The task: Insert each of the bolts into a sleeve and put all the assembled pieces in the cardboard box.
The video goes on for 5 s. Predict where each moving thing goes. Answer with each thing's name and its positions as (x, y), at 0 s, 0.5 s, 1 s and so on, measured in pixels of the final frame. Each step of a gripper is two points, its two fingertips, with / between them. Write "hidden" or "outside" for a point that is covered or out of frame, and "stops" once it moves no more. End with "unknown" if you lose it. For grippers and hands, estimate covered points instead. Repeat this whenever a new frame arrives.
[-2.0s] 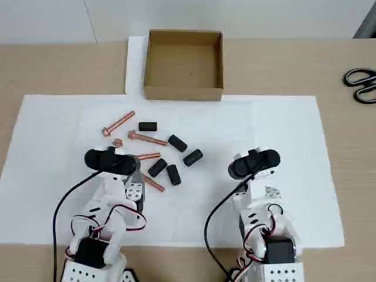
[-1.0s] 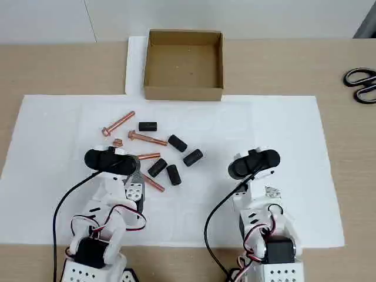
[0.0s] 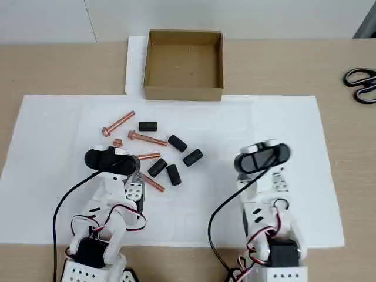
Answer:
left gripper: (126, 155)/(131, 156) (123, 156)/(129, 157) (86, 151)/(93, 151) (75, 154)/(85, 157) (92, 155)/(105, 160) (106, 149)/(122, 155) (109, 151)/(122, 156) stops
right gripper: (256, 156)/(248, 158) (273, 156)/(262, 158) (275, 146)/(263, 148) (252, 144)/(241, 148) (239, 148)/(229, 153) (240, 149)/(230, 155) (207, 153)/(207, 167) (194, 154)/(209, 171) (190, 154)/(205, 169) (187, 155)/(198, 167) (189, 155)/(197, 165)

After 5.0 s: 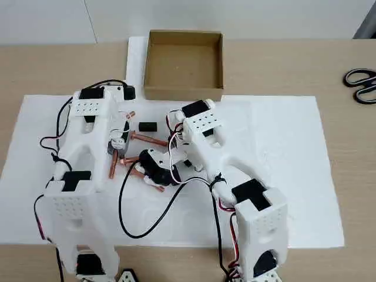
copper bolt: (115, 159) (115, 159) (107, 124) (125, 71) (163, 47) (193, 62) (201, 77) (203, 87) (201, 93) (199, 92) (198, 92)
black sleeve: (193, 159) hidden hidden (262, 84) (235, 98) (215, 111) (213, 112) (213, 113) (213, 112) (214, 111) (215, 109)
left gripper: (110, 152)/(121, 156) (110, 152)/(121, 156) (101, 116)/(111, 118) (119, 67)/(132, 66) (157, 44)/(175, 41) (188, 59)/(205, 57) (196, 75)/(212, 72) (198, 85)/(214, 82) (196, 90)/(212, 87) (194, 89)/(211, 85) (193, 89)/(209, 84)
right gripper: (189, 155)/(197, 165) (190, 154)/(197, 166) (250, 131)/(243, 136) (270, 98)/(256, 100) (241, 92)/(226, 96) (221, 104)/(206, 108) (219, 106)/(205, 111) (218, 106)/(204, 111) (218, 104)/(204, 111) (219, 103)/(205, 109) (221, 101)/(207, 107)

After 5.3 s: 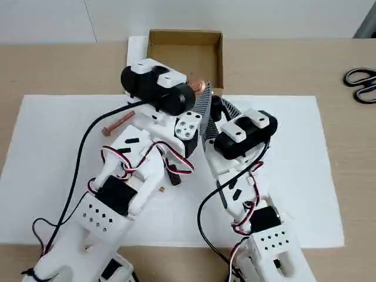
copper bolt: (197, 92) (203, 78) (215, 71) (228, 77) (236, 87) (240, 95) (236, 100) (227, 50) hidden hidden hidden
black sleeve: (216, 108) (219, 107) (233, 108) (241, 110) hidden hidden (231, 107) (227, 55) (213, 32) (208, 48) (213, 60)
left gripper: (192, 88)/(209, 83) (198, 73)/(215, 70) (209, 66)/(227, 65) (222, 72)/(240, 75) (229, 83)/(246, 86) (234, 93)/(250, 96) (211, 65)/(266, 71) (134, 88)/(172, 87) (99, 145)/(117, 147) (97, 159)/(109, 164) (92, 158)/(104, 161)
right gripper: (222, 100)/(207, 106) (226, 98)/(211, 105) (240, 99)/(225, 107) (248, 101)/(233, 109) (250, 101)/(234, 109) (251, 101)/(236, 110) (244, 100)/(228, 105) (235, 49)/(218, 51) (220, 30)/(205, 32) (204, 51)/(189, 55) (191, 70)/(175, 76)

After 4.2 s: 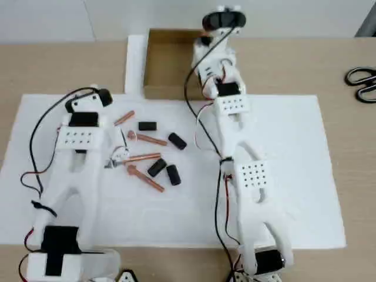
black sleeve: (205, 41) (210, 53) (215, 65) (217, 72) (217, 72) (217, 72) (217, 72) (217, 72) hidden hidden hidden
cardboard box: (184, 65) (187, 61) (191, 58) stops
left gripper: (100, 160)/(112, 166) (95, 158)/(107, 163) (90, 157)/(103, 160) (85, 161)/(97, 162) (74, 172)/(87, 171) (65, 180)/(77, 178) (49, 186)/(61, 182) (49, 187)/(61, 183) (56, 170)/(68, 167) (66, 141)/(79, 141) (76, 129)/(87, 126)
right gripper: (212, 40)/(198, 42) (199, 59)/(184, 63) (185, 78)/(170, 84) (163, 107)/(149, 116) (186, 127)/(174, 138) (183, 136)/(170, 146) (180, 139)/(168, 148) (178, 139)/(167, 148) (185, 132)/(175, 140) (199, 119)/(189, 127) (207, 113)/(197, 120)

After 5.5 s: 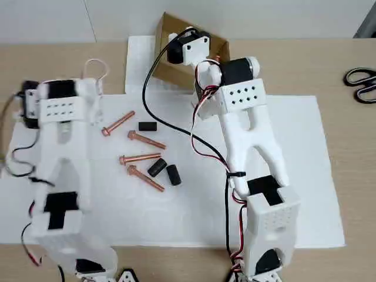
left gripper: (85, 128)/(94, 116) (92, 129)/(102, 116) (100, 131)/(109, 115) (107, 132)/(117, 114) (107, 133)/(113, 115) (107, 133)/(108, 117) (107, 133)/(104, 118) (109, 132)/(105, 120) (111, 131)/(107, 121) (112, 129)/(109, 121) (112, 126)/(113, 116)
right gripper: (212, 110)/(201, 116) (212, 110)/(201, 116) (212, 110)/(201, 116) (212, 110)/(201, 116) (206, 112)/(195, 119) (200, 114)/(190, 121) (194, 116)/(184, 123) (194, 116)/(184, 123) (194, 116)/(184, 123) (196, 115)/(186, 123) (200, 114)/(189, 122)

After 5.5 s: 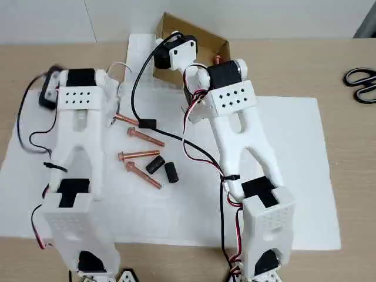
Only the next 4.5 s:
copper bolt: (122, 118) (123, 133) (130, 129) (132, 98) (136, 88) (131, 23) (181, 26) (227, 31) (238, 46) (246, 49)
black sleeve: hidden hidden hidden hidden hidden hidden hidden (242, 100) (251, 95) (249, 99)
left gripper: (112, 122)/(116, 112) (114, 132)/(124, 126) (121, 126)/(132, 121) (126, 92)/(137, 90) (129, 82)/(140, 79) (125, 27)/(139, 26) (174, 29)/(191, 29) (220, 33)/(239, 35) (232, 47)/(249, 50) (239, 51)/(257, 53)
right gripper: (203, 113)/(193, 120) (205, 113)/(194, 120) (213, 106)/(201, 112) (229, 90)/(214, 94) (232, 82)/(217, 85) (210, 102)/(199, 110) (231, 97)/(217, 104) (251, 95)/(233, 100) (259, 89)/(242, 97) (257, 92)/(240, 100)

